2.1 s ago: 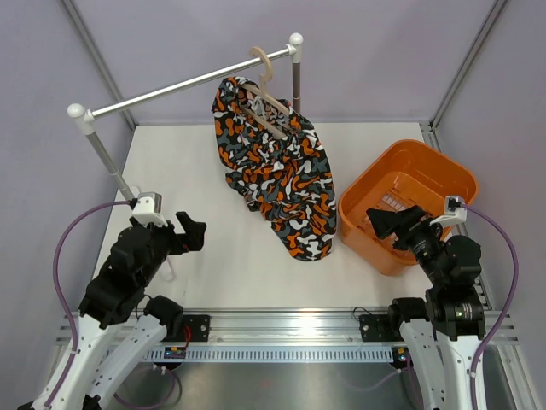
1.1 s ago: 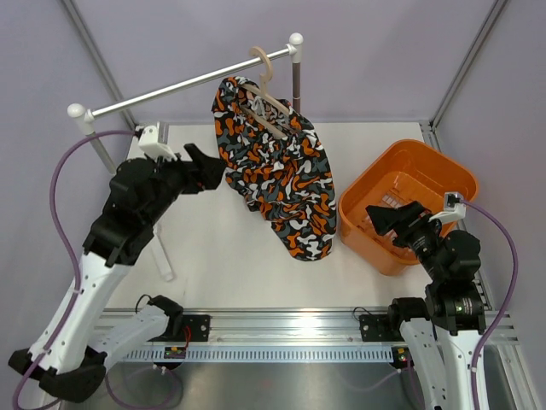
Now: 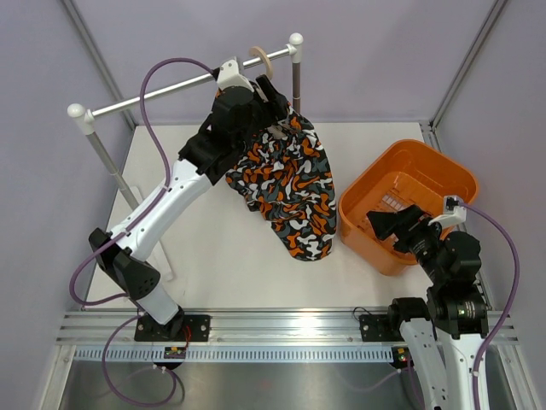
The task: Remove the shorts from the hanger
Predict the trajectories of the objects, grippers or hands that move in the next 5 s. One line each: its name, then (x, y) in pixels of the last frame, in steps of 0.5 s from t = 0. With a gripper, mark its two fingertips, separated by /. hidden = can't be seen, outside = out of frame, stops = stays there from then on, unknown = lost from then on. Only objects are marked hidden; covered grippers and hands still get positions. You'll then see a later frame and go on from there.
orange camouflage shorts: (280, 169) (277, 166) (266, 154) (267, 153) (266, 149) (261, 148) (255, 154) (251, 169) (245, 180) (249, 210) (250, 220)
beige clothes hanger: (266, 108) (264, 108) (259, 107) (259, 108) (256, 104) (250, 104) (243, 110) (237, 128) (229, 146) (251, 182) (252, 203)
robot's left gripper: (259, 107)/(283, 98) (265, 106)/(278, 101) (260, 109)/(263, 108) (247, 109)/(261, 107) (248, 109)/(258, 108) (250, 106)/(251, 106) (243, 111)/(245, 112) (239, 128)/(240, 128) (226, 142)/(228, 142) (249, 185)/(250, 186) (252, 213)/(254, 214)
robot's right gripper: (370, 212)/(390, 221) (370, 214)/(390, 223) (370, 215)/(390, 224) (370, 214)/(390, 223) (370, 214)/(390, 223) (369, 213)/(389, 222) (369, 213)/(390, 222) (366, 213)/(388, 221) (363, 212)/(385, 220) (352, 209)/(372, 213) (301, 207)/(323, 206)

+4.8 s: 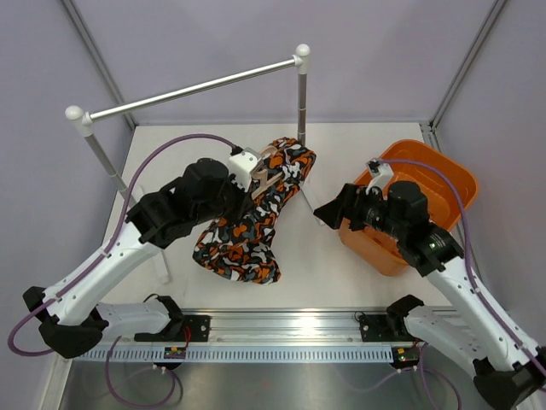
orange camouflage shorts: (251, 216) (249, 229) (246, 236) (246, 237) (246, 237) (247, 235) (248, 233) (250, 231) (254, 231) (261, 230) (278, 227)
beige clothes hanger: (251, 195) (254, 221) (253, 225) (253, 224) (255, 223) (253, 219) (250, 218) (252, 215) (253, 213) (272, 186) (283, 143)
robot's left gripper: (252, 203)/(254, 204) (251, 234)/(252, 235) (250, 235)/(251, 236) (250, 235)/(251, 236) (248, 235)/(250, 237) (248, 231)/(249, 232) (246, 230)/(247, 231) (246, 228)/(247, 229) (239, 230)/(240, 231) (254, 203)/(255, 203) (280, 159)/(281, 159)
robot's right gripper: (316, 211)/(337, 209) (284, 199)/(307, 197) (282, 203)/(301, 202) (287, 205)/(301, 205) (298, 213)/(300, 213) (311, 205)/(311, 205) (312, 202)/(312, 202) (327, 189)/(327, 189) (334, 177)/(334, 177) (333, 175)/(333, 175) (327, 179)/(327, 179)

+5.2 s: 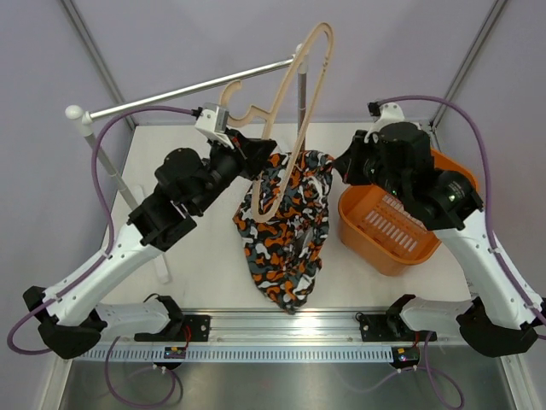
orange camouflage shorts: (286, 225) (354, 194) (411, 183) (420, 202) (396, 228) stops
beige clothes hanger: (285, 125) (247, 134) (236, 162) (233, 169) (230, 172) (227, 182) (232, 167) (242, 141) (230, 127) stops
robot's left gripper: (273, 141)/(274, 141) (228, 155)/(230, 156) (228, 178)/(230, 178) (223, 184)/(224, 184) (222, 186)/(223, 186) (219, 195)/(221, 196) (226, 171)/(228, 171) (242, 143)/(244, 143) (228, 128)/(229, 128) (231, 129)/(232, 129) (225, 132)/(234, 131)
robot's right gripper: (335, 162)/(335, 162) (401, 84)/(401, 84) outside outside (404, 173)/(405, 173) (391, 177)/(398, 182) (391, 163)/(406, 175) (394, 156)/(410, 169) (396, 157)/(412, 169) (398, 163)/(415, 175) (397, 174)/(415, 185)

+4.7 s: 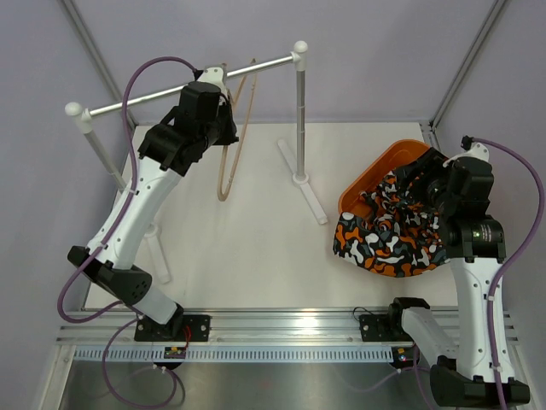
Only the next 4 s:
orange camouflage shorts: (395, 231) (395, 231) (395, 231) (395, 231) (395, 231) (395, 231) (392, 225) (395, 204) (391, 210)
robot's left gripper: (230, 129)/(234, 129) (223, 132)/(234, 131) (200, 127)/(226, 126) (187, 133)/(216, 132) (191, 145)/(219, 146) (193, 147)/(221, 149) (194, 148)/(221, 150) (195, 150)/(222, 152) (193, 157)/(221, 159)
robot's right gripper: (397, 169)/(415, 181) (398, 178)/(416, 189) (391, 199)/(411, 211) (394, 216)/(416, 228) (387, 225)/(417, 242) (386, 232)/(406, 244) (390, 235)/(390, 235) (405, 167)/(405, 167) (401, 198)/(402, 199)

